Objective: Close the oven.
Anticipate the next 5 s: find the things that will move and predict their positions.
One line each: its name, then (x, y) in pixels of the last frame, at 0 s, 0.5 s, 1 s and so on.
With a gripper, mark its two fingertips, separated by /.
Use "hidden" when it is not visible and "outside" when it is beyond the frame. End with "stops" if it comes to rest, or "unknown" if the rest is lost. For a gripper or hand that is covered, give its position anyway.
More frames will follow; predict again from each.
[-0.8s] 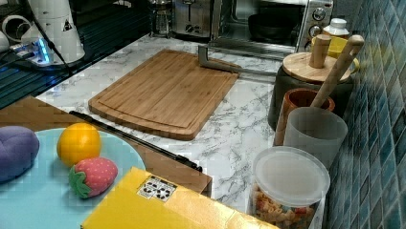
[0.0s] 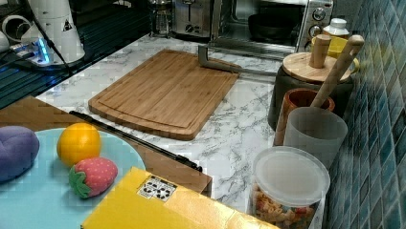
glass oven door: (247, 58) (247, 58) (247, 58) (247, 58) (247, 58) (247, 58) (247, 58) (247, 58) (247, 58) (249, 51) (251, 44)
robot gripper: outside outside outside (244, 58)/(247, 58) (243, 59)/(247, 59) (243, 60)/(247, 61) (243, 61)/(247, 62) (243, 62)/(247, 63) (243, 62)/(247, 64) (246, 51)/(250, 52) (249, 40)/(253, 41)

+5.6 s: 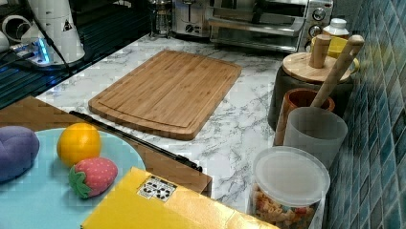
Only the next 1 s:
glass oven door: (254, 35) (256, 28) (259, 22)

